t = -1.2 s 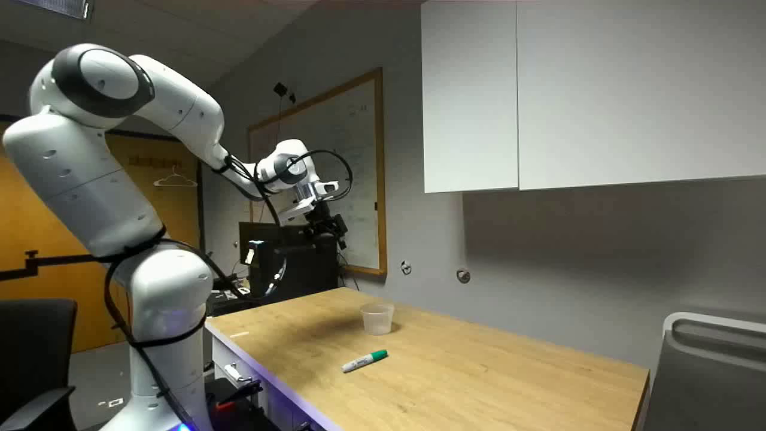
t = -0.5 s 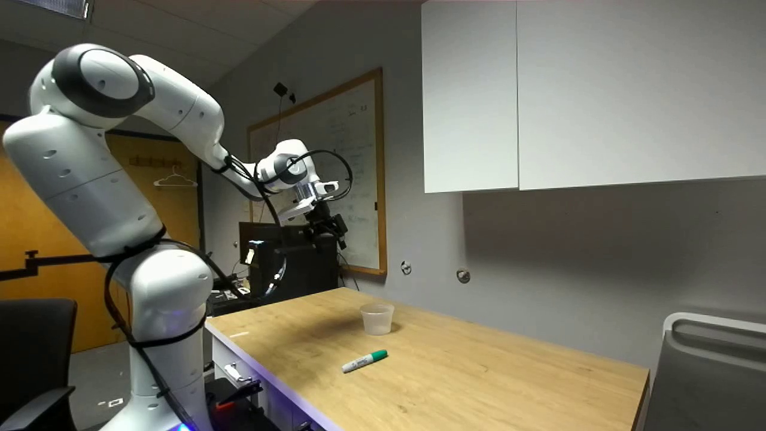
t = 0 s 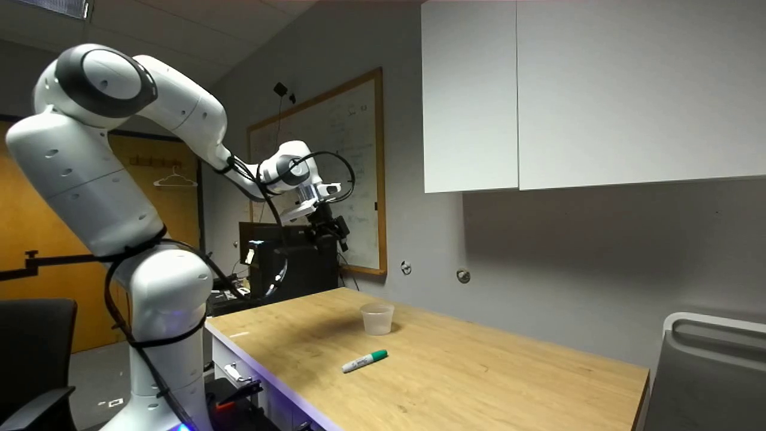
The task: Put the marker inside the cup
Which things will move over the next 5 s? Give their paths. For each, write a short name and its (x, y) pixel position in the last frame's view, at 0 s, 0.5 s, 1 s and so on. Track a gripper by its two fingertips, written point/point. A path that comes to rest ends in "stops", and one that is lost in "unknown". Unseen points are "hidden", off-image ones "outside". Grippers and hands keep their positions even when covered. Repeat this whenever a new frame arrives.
green-capped marker: (365, 360) (365, 360) (365, 360) (365, 360) (365, 360) (365, 360) (365, 359) (371, 342) (383, 303) (390, 269) (389, 263)
gripper: (345, 249)/(324, 254) (363, 265)/(342, 268) (383, 298)/(363, 294) (388, 334)/(369, 324) (387, 352)/(369, 340) (384, 364)/(367, 351) (383, 361)/(377, 356) (388, 349)/(384, 345) (401, 297)/(398, 294) (404, 257)/(402, 254) (402, 251)/(401, 249)

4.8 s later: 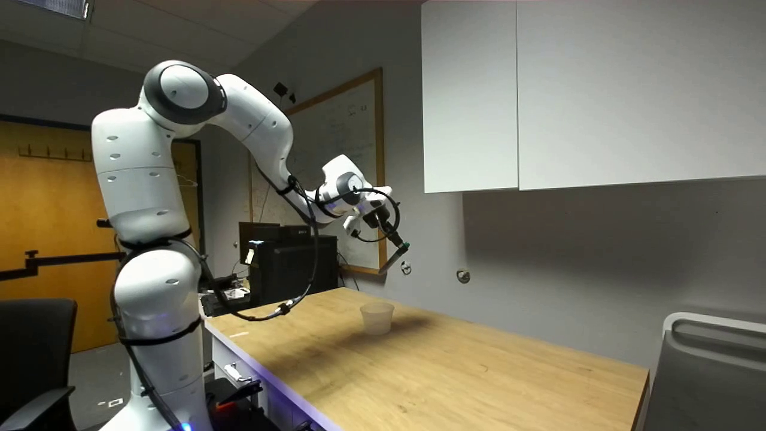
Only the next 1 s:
green-capped marker: (394, 259) (383, 270) (382, 290)
gripper: (406, 249)/(403, 247) (394, 259)/(392, 257) (393, 279)/(392, 278)

